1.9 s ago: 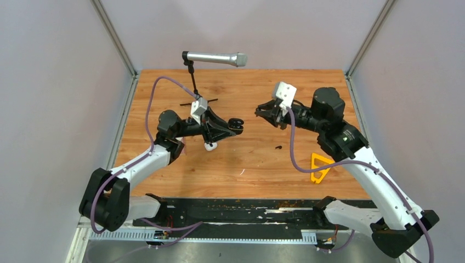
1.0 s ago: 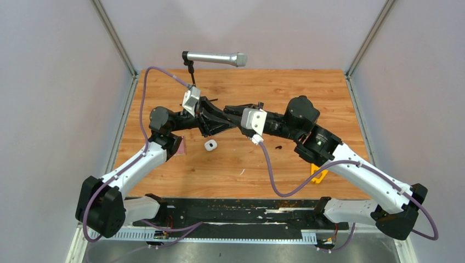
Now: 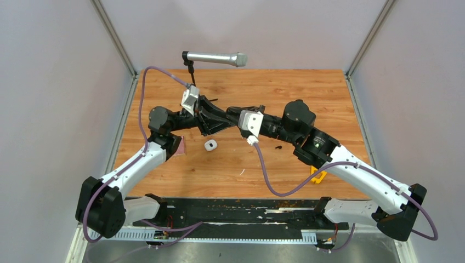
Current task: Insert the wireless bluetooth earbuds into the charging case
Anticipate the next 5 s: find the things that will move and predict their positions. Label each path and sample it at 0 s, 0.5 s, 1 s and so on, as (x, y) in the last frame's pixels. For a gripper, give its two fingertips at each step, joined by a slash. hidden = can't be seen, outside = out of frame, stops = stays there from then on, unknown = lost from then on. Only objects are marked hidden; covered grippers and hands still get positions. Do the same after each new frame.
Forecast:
robot's right gripper: (226, 114)/(228, 109) (226, 115)/(227, 110) (226, 118)/(228, 109) (226, 122)/(228, 105) (221, 114)/(227, 93) (226, 111)/(233, 91) (224, 114)/(230, 94) (220, 106)/(226, 84) (273, 97)/(284, 86) (283, 148)/(288, 144) (282, 151)/(285, 146)

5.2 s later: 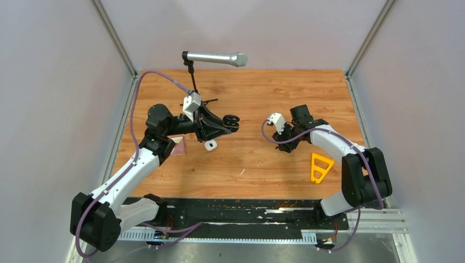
robot's right gripper: (280, 149)/(283, 144) (279, 149)/(282, 144) (278, 149)/(281, 145) (278, 150)/(281, 145) (278, 149)/(280, 146) (279, 148)/(280, 146) (281, 126)/(283, 122) (267, 118)/(267, 114) (247, 114)/(246, 110) (241, 118)/(240, 114) (238, 118)/(237, 114)

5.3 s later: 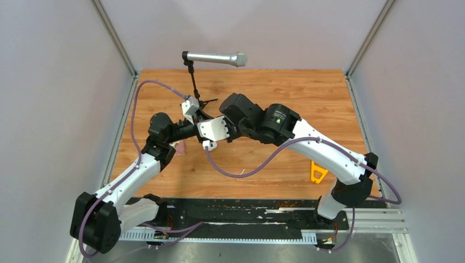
black charging case: hidden hidden hidden hidden hidden hidden (224, 126) (217, 130) (213, 128) stops
black earbud: hidden hidden hidden hidden hidden hidden (227, 127) (220, 131) (216, 129) stops
robot's left gripper: (227, 124)/(229, 128) (227, 124)/(229, 128) (227, 123)/(229, 127) (227, 123)/(229, 127) (227, 123)/(228, 127) (226, 125)/(227, 129) (224, 128)/(225, 132) (217, 132)/(218, 137) (213, 130)/(215, 134) stops
robot's right gripper: (238, 118)/(237, 114) (239, 118)/(237, 114) (238, 118)/(237, 114) (237, 118)/(236, 114) (236, 120)/(234, 114) (236, 122)/(232, 114) (277, 107)/(279, 101) (253, 144)/(255, 143) (232, 140)/(238, 138) stops

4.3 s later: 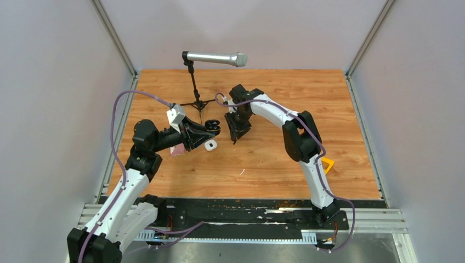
black earbud: (216, 129) (216, 129) (216, 129) (216, 127) (218, 123) (219, 120) hidden hidden hidden hidden hidden
black earbud: (235, 141) (234, 141) (234, 140) (240, 129) (251, 107) hidden hidden hidden hidden hidden hidden
robot's right gripper: (233, 139)/(238, 138) (234, 139)/(238, 138) (235, 139)/(238, 138) (237, 133)/(239, 132) (257, 99)/(259, 97) (239, 100)/(240, 96) (219, 112)/(219, 109) (219, 113)/(218, 110) (220, 115)/(219, 111) stops

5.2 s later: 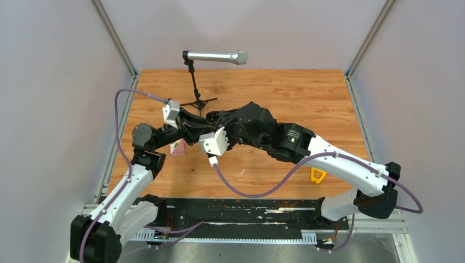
black charging case: (213, 118) (213, 118) (213, 118) (215, 122) (217, 126) (218, 128) (217, 127) (218, 127) (223, 136) (228, 144) (238, 147)
robot's left gripper: (215, 121)/(217, 125) (215, 121)/(217, 125) (215, 120)/(216, 125) (215, 122)/(217, 126) (217, 128)/(218, 133) (217, 130)/(218, 135) (217, 130)/(218, 135) (218, 128)/(219, 132) (219, 126)/(220, 131) (221, 135)/(223, 139) (239, 150)/(240, 153)
robot's right gripper: (221, 117)/(220, 114) (220, 118)/(219, 114) (220, 123)/(217, 114) (236, 109)/(238, 84) (239, 132)/(240, 110) (232, 139)/(231, 119) (224, 143)/(223, 124) (223, 143)/(221, 123) (227, 144)/(224, 122) (249, 137)/(253, 116) (277, 134)/(288, 114)

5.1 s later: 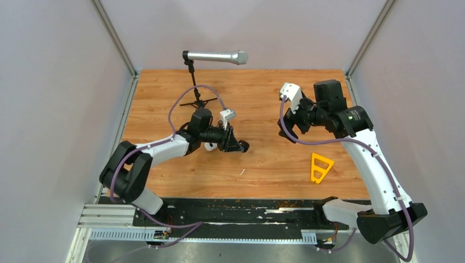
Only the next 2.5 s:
robot's left gripper: (242, 147)/(244, 149) (248, 146)/(251, 146) (245, 147)/(249, 147) (237, 145)/(244, 146) (224, 138)/(237, 146) (172, 113)/(192, 119)
robot's right gripper: (279, 134)/(291, 114) (283, 129)/(297, 109) (284, 130)/(298, 111) (283, 131)/(298, 113) (283, 133)/(300, 117) (288, 96)/(312, 87)

